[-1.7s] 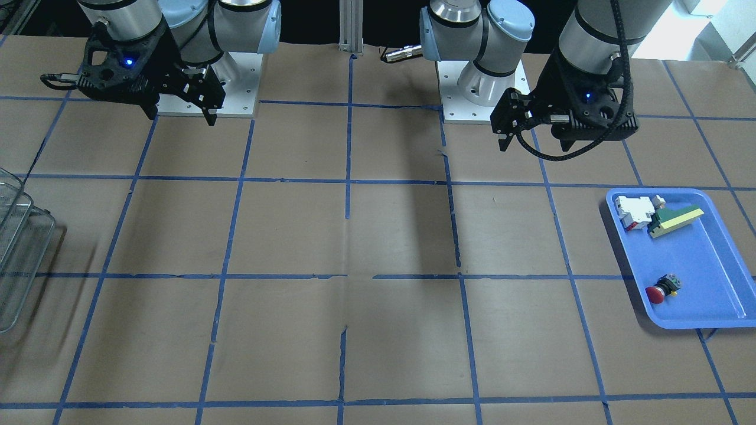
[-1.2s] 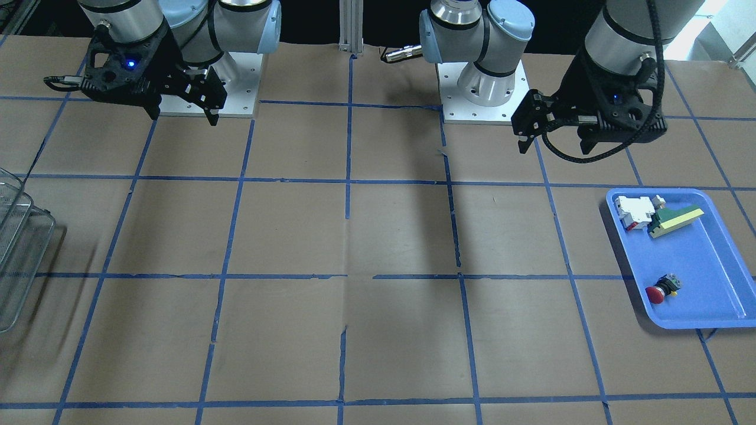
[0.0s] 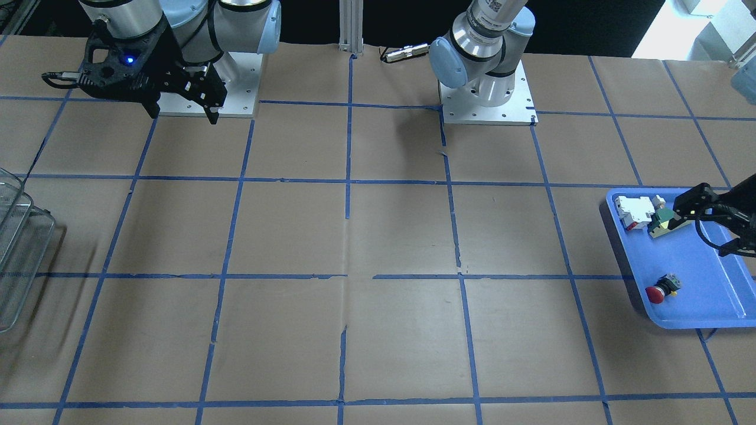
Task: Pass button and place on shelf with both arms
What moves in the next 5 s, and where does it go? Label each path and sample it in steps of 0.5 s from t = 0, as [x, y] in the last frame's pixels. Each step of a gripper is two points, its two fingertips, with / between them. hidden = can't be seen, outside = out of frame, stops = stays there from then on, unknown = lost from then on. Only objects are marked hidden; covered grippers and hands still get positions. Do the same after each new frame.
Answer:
red push button: [664, 288] [664, 288] [664, 288] [664, 288] [664, 288] [664, 288] [664, 288] [664, 288] [657, 282] [610, 242] [559, 204]
robot's left gripper: [717, 251]/[671, 227] [725, 278]/[683, 247] [716, 297]/[678, 263] [714, 305]/[676, 272] [701, 309]/[665, 276] [692, 307]/[657, 274] [693, 302]/[659, 271] [685, 299]/[658, 275] [680, 291]/[665, 278] [680, 258]/[664, 243] [565, 210]/[555, 193]

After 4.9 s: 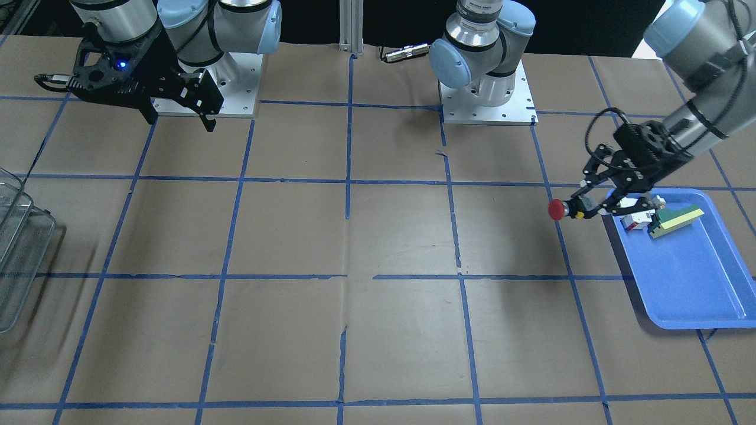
red push button: [569, 208] [496, 185] [424, 162] [384, 153] [359, 151] [343, 150] stops
robot's left gripper: [583, 216]/[572, 199] [491, 188]/[485, 171] [436, 174]/[435, 156] [397, 164]/[396, 146] [371, 163]/[370, 145] [363, 165]/[360, 146] stops
robot's right gripper: [210, 128]/[158, 121] [234, 128]/[189, 117] [268, 124]/[241, 108] [265, 139]/[257, 110] [263, 146]/[270, 113] [284, 143]/[292, 112] [302, 135]/[307, 102] [311, 135]/[314, 101] [319, 146]/[320, 111] [327, 149]/[327, 112] [316, 155]/[319, 117]

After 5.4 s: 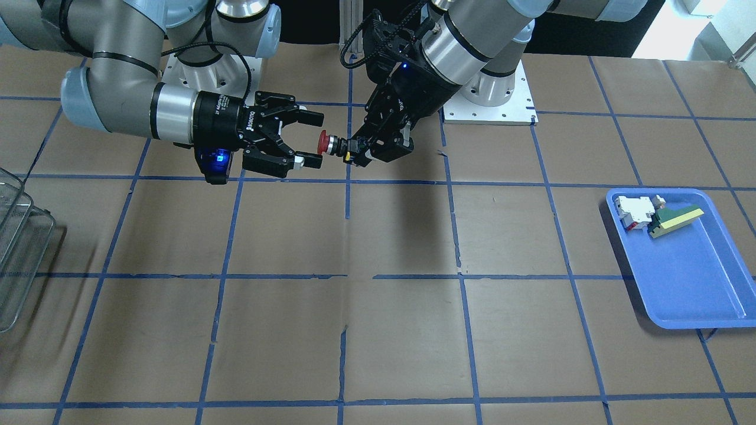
red push button: [339, 148] [339, 148] [338, 148] [334, 150] [330, 151] [297, 153] [212, 155] [156, 156] hidden hidden hidden
robot's left gripper: [358, 163]/[356, 144] [358, 162]/[356, 144] [358, 162]/[356, 144] [358, 162]/[356, 144] [365, 169]/[360, 130] [417, 194]/[398, 151] [518, 240]/[479, 199] [552, 231]/[502, 200] [561, 214]/[508, 194] [559, 199]/[506, 188] [570, 196]/[517, 191]
robot's right gripper: [320, 159]/[322, 121] [326, 157]/[327, 120] [331, 151]/[332, 127] [332, 148]/[333, 130] [329, 149]/[330, 132] [303, 159]/[300, 144] [236, 160]/[224, 151] [111, 145]/[87, 141] outside outside outside

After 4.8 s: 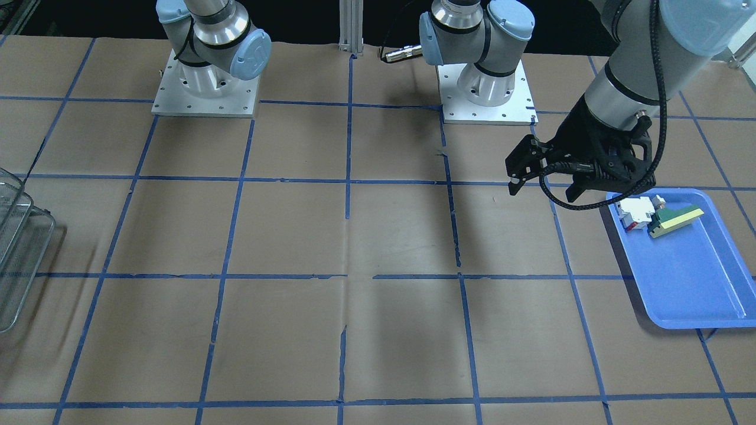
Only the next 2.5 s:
robot's left gripper: [563, 198]/[511, 192] [568, 196]/[516, 193] [572, 196]/[519, 194] [574, 195]/[522, 194] stops
robot's right gripper: outside outside outside outside [89, 130]/[29, 124] [204, 110]/[146, 104]

